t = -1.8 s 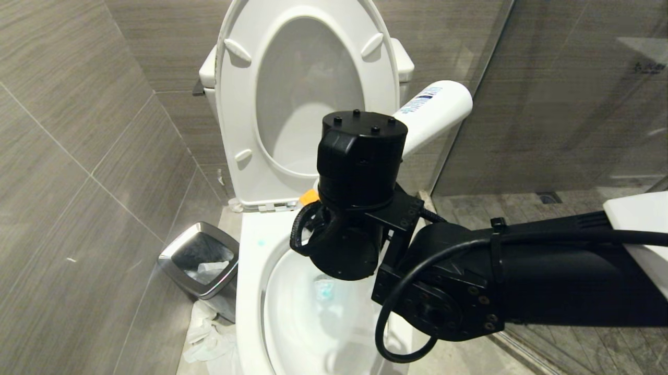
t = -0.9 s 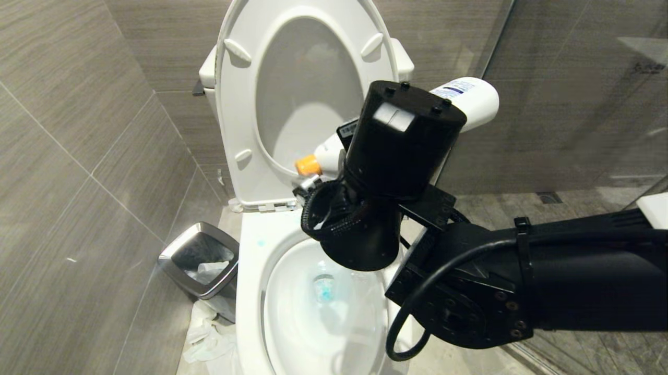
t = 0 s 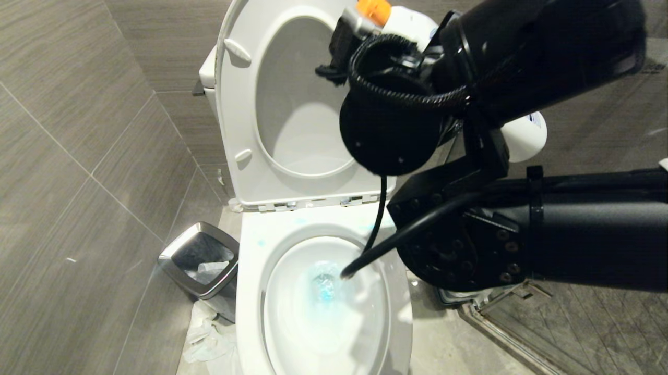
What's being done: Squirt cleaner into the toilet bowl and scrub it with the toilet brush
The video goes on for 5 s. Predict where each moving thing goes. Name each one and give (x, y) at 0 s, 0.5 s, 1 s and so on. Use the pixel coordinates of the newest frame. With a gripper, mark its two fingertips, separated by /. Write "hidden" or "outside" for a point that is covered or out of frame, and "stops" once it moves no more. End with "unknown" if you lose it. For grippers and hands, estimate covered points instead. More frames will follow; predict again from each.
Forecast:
white cleaner bottle with orange cap: (460, 81) (516, 49) (579, 40) hidden hidden (516, 25) (504, 69) (498, 110) (492, 138) (482, 162) (472, 199)
robot's right gripper: (438, 91)/(465, 56) (491, 56)/(531, 23) (522, 46)/(558, 5) outside outside (475, 17)/outside (489, 64)/(516, 53) (484, 104)/(509, 96) (482, 145)/(508, 139) (467, 162)/(491, 158) (465, 193)/(487, 190)

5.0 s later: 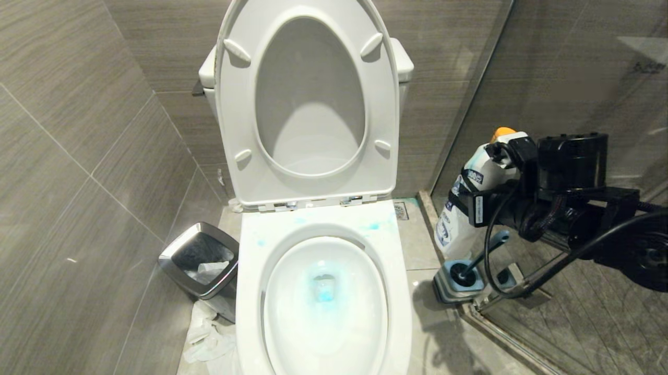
white cleaner bottle with orange cap: (472, 199) (458, 207) (444, 207) (436, 206) (433, 203) (431, 199) (429, 194) (428, 186) (431, 175) stops
robot's right gripper: (465, 193)/(487, 190) (450, 197)/(471, 194) (438, 206)/(457, 202) (427, 206)/(445, 203) (422, 201)/(439, 198) (427, 191)/(444, 189) (425, 193)/(441, 189) (420, 183)/(435, 179) (420, 170)/(436, 166) stops

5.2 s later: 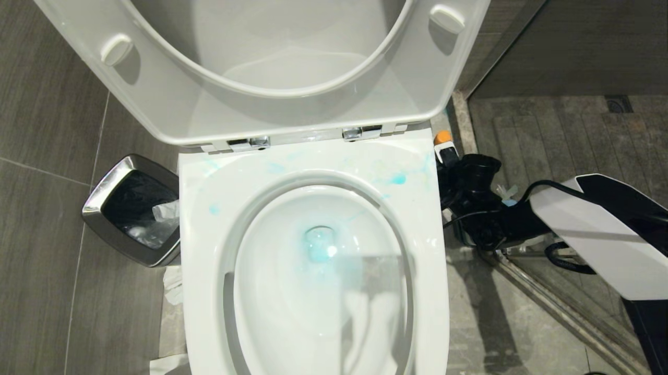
robot's right gripper: (418, 168)/(434, 164) (416, 172)/(432, 167) (408, 177)/(437, 169) (412, 193)/(448, 182) (446, 202)/(463, 196) (488, 245)/(489, 244) (543, 306)/(544, 306) (614, 278)/(616, 277) (607, 266)/(622, 262) (569, 251)/(618, 241) (537, 230)/(592, 221)

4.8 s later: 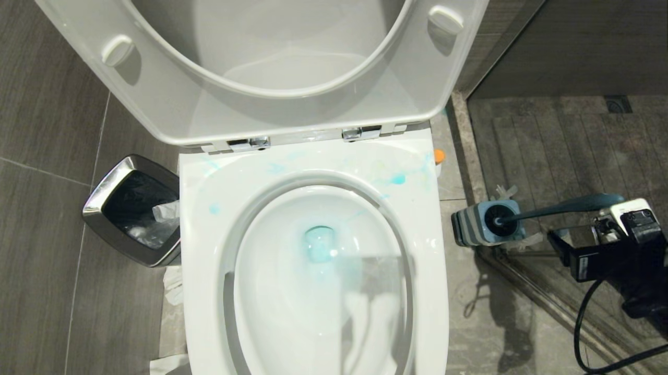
white cleaner bottle with orange cap: (428, 181) (428, 181) (428, 181) (428, 181) (428, 181) (428, 181) (428, 181) (427, 182) (425, 185) (422, 189) (416, 198)
blue toilet brush with dark bristles: (545, 213) (545, 213) (545, 212) (548, 209) (564, 205) (588, 198) (596, 178) (600, 156) (601, 144) (603, 133) (604, 122)
robot's right gripper: (549, 236)/(603, 225) (525, 213)/(578, 203) (537, 199)/(547, 197) (542, 199)/(553, 196) (565, 194)/(578, 191) (583, 189)/(595, 185) (605, 159)/(617, 155) (621, 126)/(633, 123) (639, 106)/(651, 102) (651, 82)/(663, 78) (664, 54)/outside

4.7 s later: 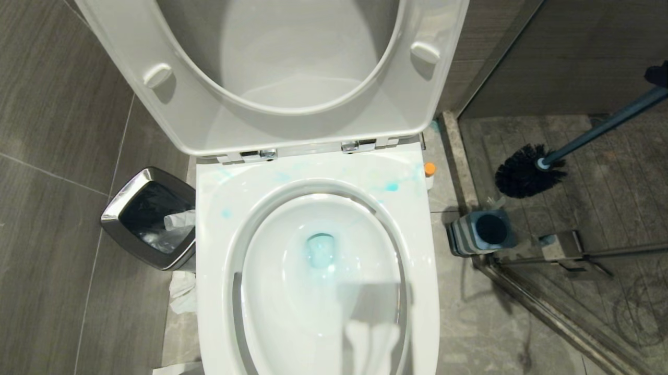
white cleaner bottle with orange cap: (421, 191) (413, 205) (407, 218) (403, 229) (398, 237) (399, 244) hidden hidden hidden (399, 245) (399, 245)
blue toilet brush with dark bristles: (604, 127) (605, 118) (602, 116) (555, 109) (442, 122) (367, 164) (334, 217) (325, 238) (321, 250) stops
robot's right gripper: (656, 71)/outside outside (655, 25)/(667, 22) (581, 34)/(593, 31) (429, 93)/(440, 89) (349, 139)/(361, 134) (321, 189)/(330, 185) (313, 209)/(321, 206) (311, 227)/(318, 224) (311, 238)/(318, 235) (310, 241)/(317, 238)

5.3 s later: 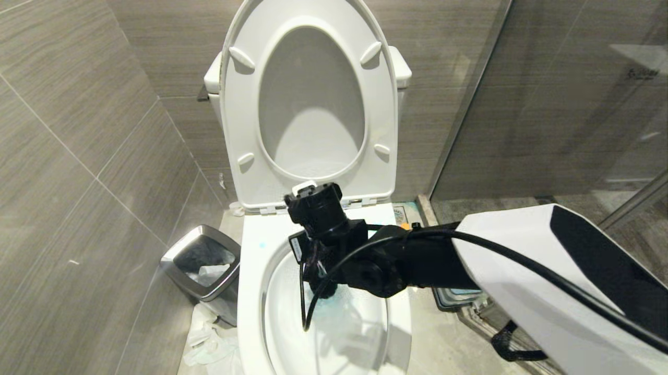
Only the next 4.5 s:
blue toilet brush with dark bristles: (318, 252) (323, 253) (327, 254) (326, 246) (324, 236) (318, 229) (304, 246) (289, 264) (294, 296) (328, 321)
robot's right gripper: (310, 228)/(317, 225) (310, 214)/(318, 211) (318, 229)/(325, 227) (319, 229)/(326, 226) (318, 213)/(326, 210) (312, 205)/(320, 202) (297, 210)/(304, 207) (274, 231)/(282, 228) (279, 277)/(288, 273) (310, 299)/(320, 294)

